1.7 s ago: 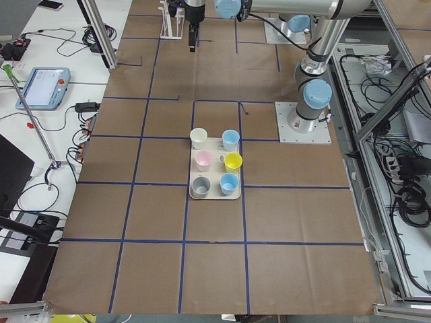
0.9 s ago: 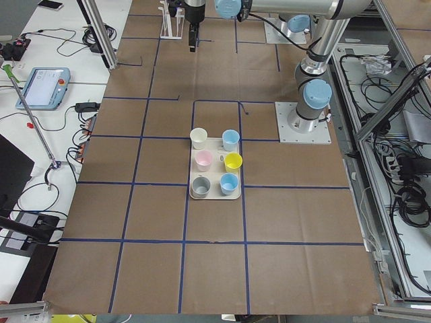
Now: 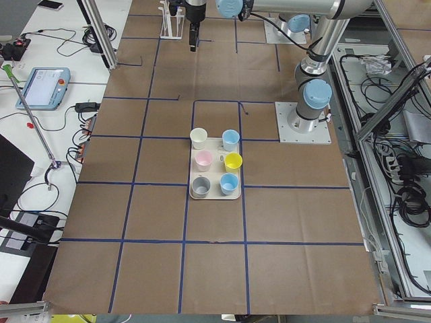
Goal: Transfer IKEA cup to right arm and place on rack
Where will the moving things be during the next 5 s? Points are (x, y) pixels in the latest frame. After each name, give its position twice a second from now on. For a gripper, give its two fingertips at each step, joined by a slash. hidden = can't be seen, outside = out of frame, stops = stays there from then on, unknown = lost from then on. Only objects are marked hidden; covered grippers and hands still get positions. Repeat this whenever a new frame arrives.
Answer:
cream cup: (199, 139) (199, 139) (199, 139) (199, 139) (199, 139) (199, 139) (199, 139) (199, 139) (197, 135) (195, 131) (193, 127)
robot's left gripper: (193, 52)/(196, 38) (195, 63)/(196, 49) (199, 84)/(200, 69) (196, 107)/(197, 91) (193, 121)/(194, 105) (195, 130)/(195, 115) (200, 134)/(200, 119) (203, 139)/(203, 124) (202, 139)/(202, 125) (200, 132)/(200, 130) (194, 120)/(194, 120)

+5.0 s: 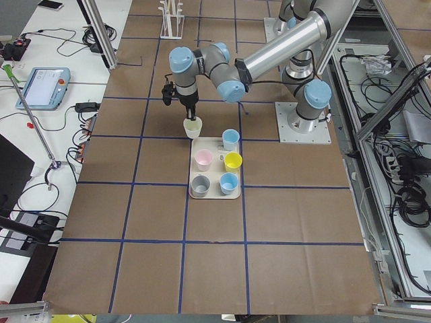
cream cup: (193, 127) (175, 110) (157, 93) (146, 73) (139, 54) (146, 39) (160, 26) (174, 27) (182, 25) stops
robot's left gripper: (194, 120)/(194, 119) (186, 103)/(186, 102) (161, 85)/(161, 85) (142, 67)/(142, 66) (143, 52)/(143, 51) (155, 30)/(156, 30) (169, 24)/(169, 24) (183, 26)/(183, 26) (190, 22)/(190, 21) stops
robot's right gripper: outside outside outside outside outside/(194, 0) outside/(193, 7) (186, 2)/(193, 15) (182, 6)/(190, 21) (181, 17)/(190, 31) (181, 16)/(190, 30) (178, 12)/(188, 27)

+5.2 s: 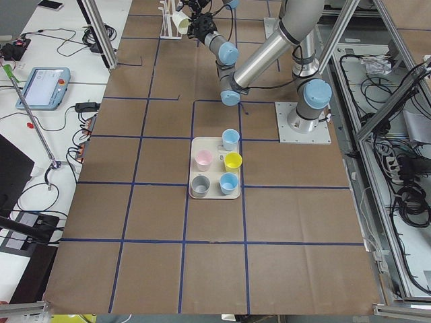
cream cup: (181, 22) (181, 22) (181, 22) (181, 22) (181, 22) (181, 21) (181, 21) (177, 16) (171, 8) (167, 3) hidden
robot's left gripper: (190, 20)/(190, 19) (190, 20)/(190, 19) (190, 19)/(190, 19) (190, 20)/(190, 19) (189, 20)/(190, 19) (184, 23)/(194, 14) (178, 36)/(191, 22) (171, 44)/(183, 27) (159, 46)/(165, 24) (154, 47)/(153, 26) (177, 57)/(173, 41)
robot's right gripper: (178, 13)/(187, 27) (178, 15)/(187, 30) (176, 16)/(185, 30) (175, 17)/(184, 30) (176, 18)/(183, 28) (176, 17)/(183, 28) (175, 16)/(182, 27) (172, 13)/(175, 20) (166, 3)/(166, 4) outside outside

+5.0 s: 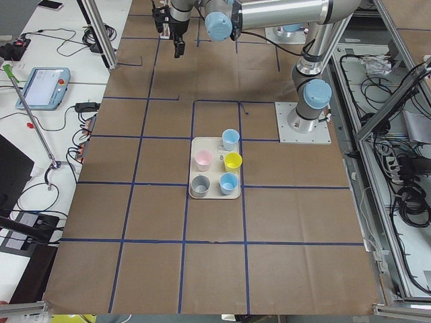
cream cup: hidden hidden (154, 2) (156, 5) (158, 8) (160, 10) (161, 13) stops
robot's left gripper: (178, 57)/(173, 41) (195, 53)/(193, 39) (201, 53)/(200, 39) (205, 52)/(204, 38) (206, 52)/(205, 38) (216, 67)/(214, 53) (231, 95)/(229, 80) (235, 119)/(234, 102) (232, 132)/(231, 115) (231, 138)/(229, 123) (233, 139)/(231, 124)
robot's right gripper: outside outside (151, 2)/outside (153, 5)/outside (156, 6)/outside (157, 7)/(158, 0) (157, 6)/outside (158, 2)/outside (162, 2)/outside (169, 13)/(168, 8) (180, 20)/(177, 22)

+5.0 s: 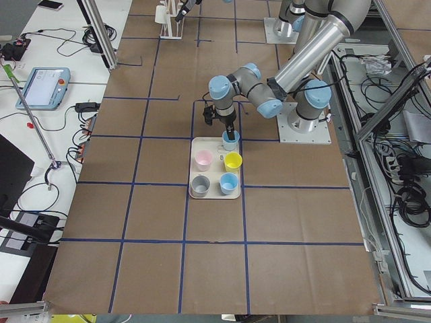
light blue cup: (230, 140) (230, 140) (227, 134) (223, 128) (202, 117) (172, 99) (150, 82) (152, 67) (155, 52) (162, 43) (171, 36)
robot's left gripper: (233, 139)/(231, 124) (233, 137)/(232, 128) (233, 134)/(232, 133) (225, 123)/(225, 123) (204, 110)/(204, 109) (168, 97)/(168, 96) (154, 75)/(155, 74) (159, 61)/(160, 60) (162, 53)/(163, 52) (172, 40)/(173, 40) (182, 33)/(182, 33)
robot's right gripper: (180, 20)/(177, 22) (185, 23)/(184, 29) (185, 22)/(185, 30) (184, 20)/(185, 29) (183, 20)/(186, 30) (182, 19)/(187, 30) (181, 17)/(186, 28) (181, 16)/(188, 29) (182, 15)/(189, 29) (177, 9)/(183, 24) outside/(178, 17)

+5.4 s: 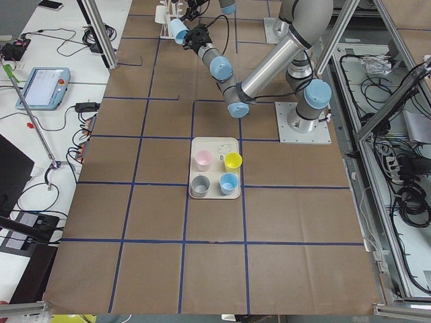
light blue cup: (179, 30) (179, 29) (180, 28) (180, 28) (180, 28) (180, 28) (180, 28) (181, 28) (180, 27) (178, 23) (175, 19)
robot's left gripper: (187, 29)/(188, 29) (188, 27)/(189, 26) (188, 26)/(189, 26) (188, 26)/(189, 26) (188, 26)/(189, 26) (188, 26)/(189, 26) (187, 26)/(189, 25) (182, 31)/(193, 22) (174, 44)/(189, 30) (169, 57)/(182, 41) (150, 55)/(159, 34)
robot's right gripper: (173, 4)/(180, 21) (173, 8)/(180, 25) (173, 8)/(180, 25) (174, 15)/(181, 31) (172, 16)/(179, 32) (171, 19)/(178, 34) (171, 23)/(176, 34) (171, 23)/(176, 34) (171, 23)/(176, 34) (170, 20)/(174, 31) (165, 13)/(169, 23)

